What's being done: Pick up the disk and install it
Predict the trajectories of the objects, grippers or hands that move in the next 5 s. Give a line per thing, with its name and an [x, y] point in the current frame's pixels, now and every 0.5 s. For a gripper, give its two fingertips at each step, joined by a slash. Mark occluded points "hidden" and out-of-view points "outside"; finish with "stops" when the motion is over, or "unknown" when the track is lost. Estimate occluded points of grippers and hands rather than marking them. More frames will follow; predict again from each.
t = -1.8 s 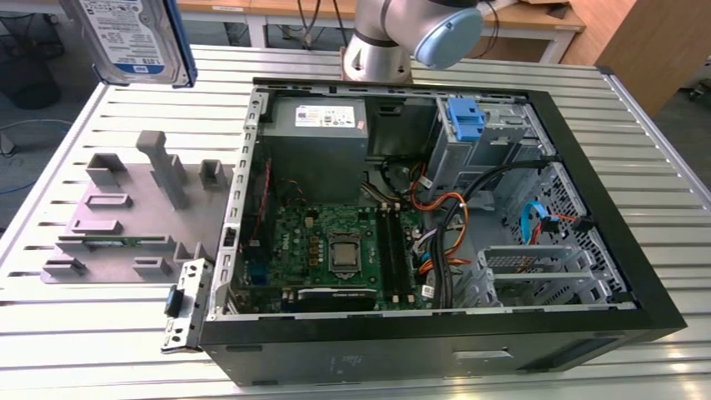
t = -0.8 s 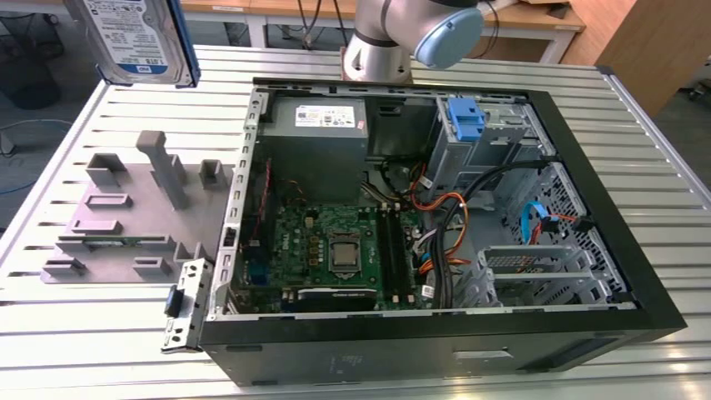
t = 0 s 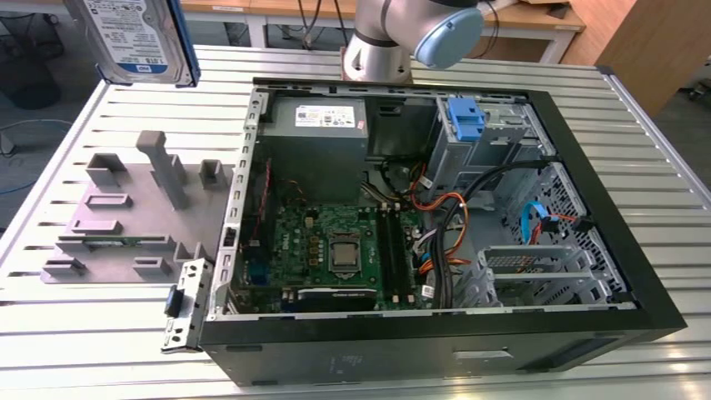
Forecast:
hard disk in blue caddy: [127, 22] [130, 22] [134, 22] [138, 22] [145, 22] [151, 22] [158, 22] [163, 22] [169, 23] [174, 23] [180, 23]

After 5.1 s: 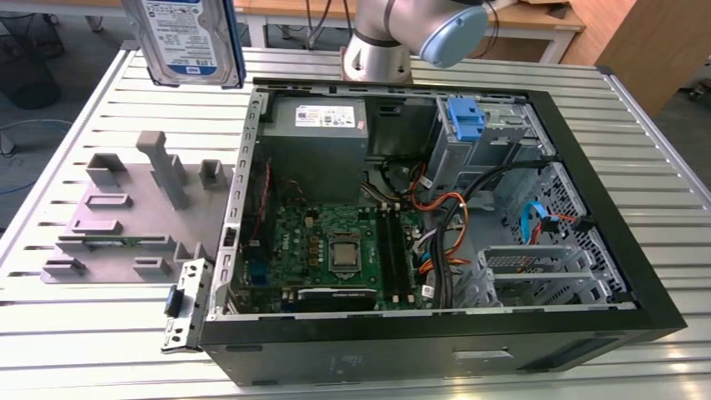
hard disk in blue caddy: [181, 23] [188, 23] [195, 23] [201, 24] [208, 24] [215, 24] [222, 24] [230, 24] [237, 24] [244, 24] [251, 26]

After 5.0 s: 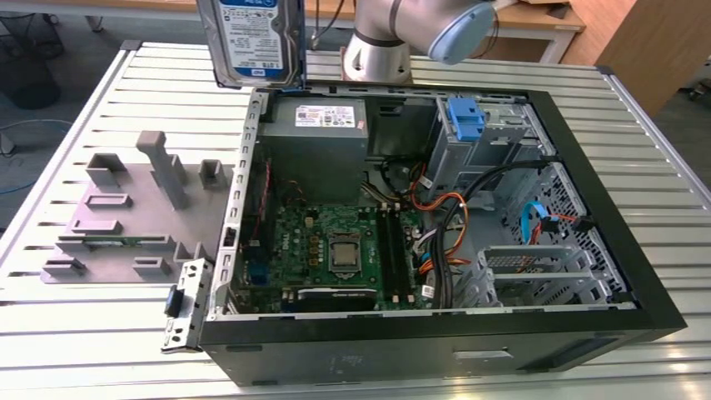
hard disk in blue caddy: [251, 26] [258, 26] [265, 26] [272, 26] [280, 26] [287, 27] [294, 27] [302, 27] [311, 28] [320, 28] [328, 28]

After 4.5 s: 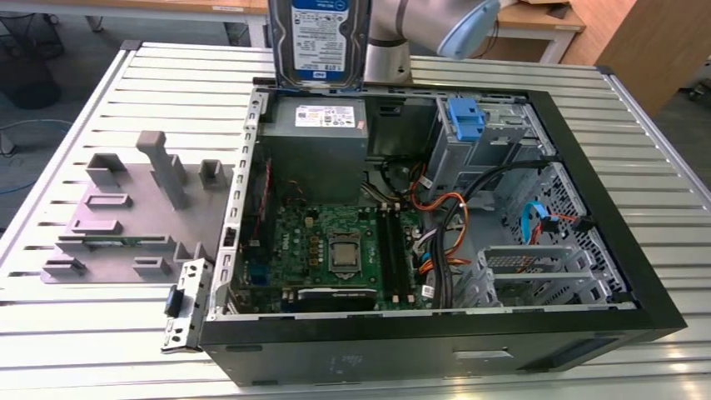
hard disk in blue caddy: [320, 28] [328, 28] [336, 28] [344, 29] [352, 29] [359, 29] [366, 29] [373, 30] [376, 30] stops

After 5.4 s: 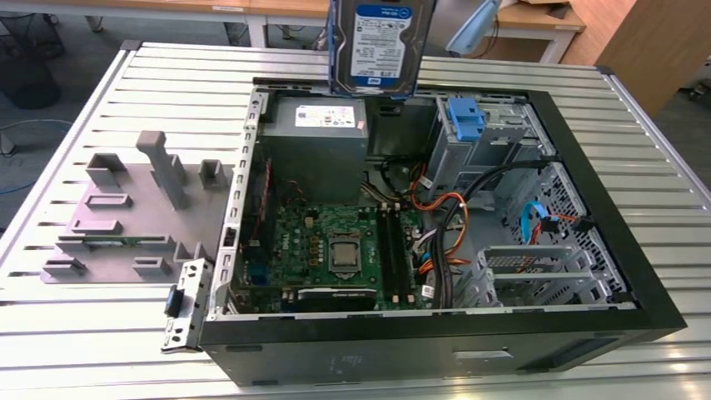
hard disk in blue caddy: [381, 33] [383, 36] [385, 38] [387, 40] [387, 40] [388, 41] [389, 43] [390, 46] [391, 49] [392, 52] [393, 55]
robot gripper: outside outside outside [397, 8]/[394, 2] [397, 8]/[394, 2] [398, 9]/[396, 3] [399, 11]/[397, 6] [400, 14]/[398, 8] [401, 17]/[399, 11] [402, 20]/[400, 14] [403, 23]/[401, 17]

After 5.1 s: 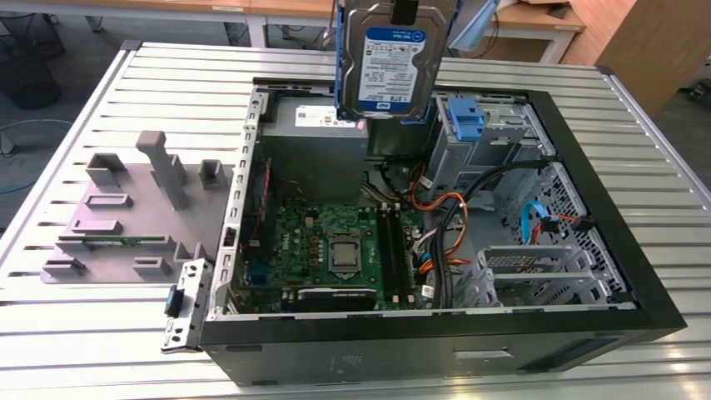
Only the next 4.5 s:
hard disk in blue caddy: [393, 56] [394, 59] [395, 63] [397, 67] [397, 71] [399, 74] [400, 78] [402, 81] stops
robot gripper: [403, 23]/[401, 18] [405, 27]/[402, 21] [406, 30]/[404, 25] [408, 34]/[405, 29] [409, 38]/[407, 32] [411, 41]/[409, 35] [412, 44]/[410, 39] [413, 49]/[411, 43] stops

